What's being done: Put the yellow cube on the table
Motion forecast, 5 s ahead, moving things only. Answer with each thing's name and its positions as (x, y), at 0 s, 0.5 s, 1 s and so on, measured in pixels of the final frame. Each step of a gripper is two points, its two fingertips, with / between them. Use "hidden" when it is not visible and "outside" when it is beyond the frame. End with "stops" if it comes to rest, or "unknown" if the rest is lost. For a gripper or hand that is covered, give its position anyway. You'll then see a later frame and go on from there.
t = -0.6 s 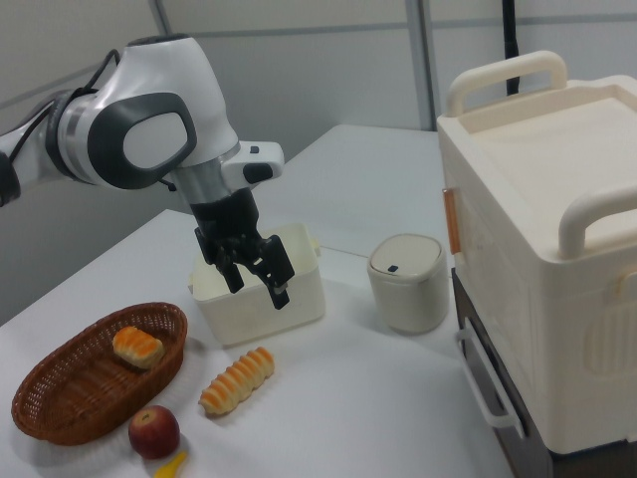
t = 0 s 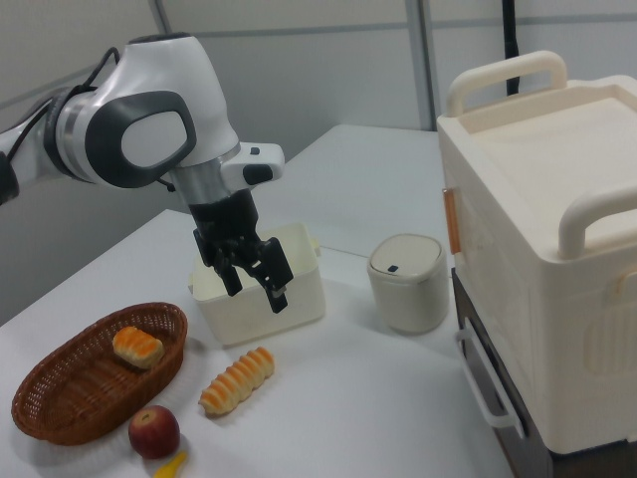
gripper: (281, 309)/(239, 294) (279, 310)/(238, 295) (276, 309)/(235, 295) (276, 311)/(235, 296) (276, 311)/(235, 297) (270, 313)/(228, 300) (337, 361)/(288, 339) outside/(358, 446) outside outside outside

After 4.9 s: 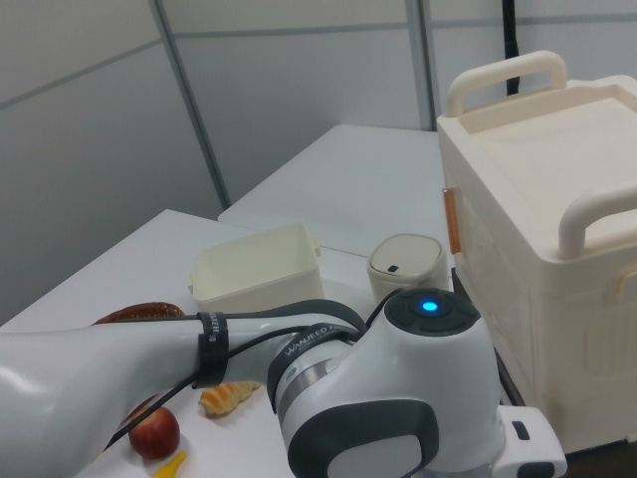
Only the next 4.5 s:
yellow cube: hidden hidden hidden hidden hidden (363, 420) (330, 420) (298, 420) (293, 420) (293, 420)
gripper: outside outside outside outside outside (361, 413)/(329, 402) (306, 394)/(281, 383) (318, 378)/(277, 363) (283, 326)/(242, 313) (261, 306)/(221, 291)

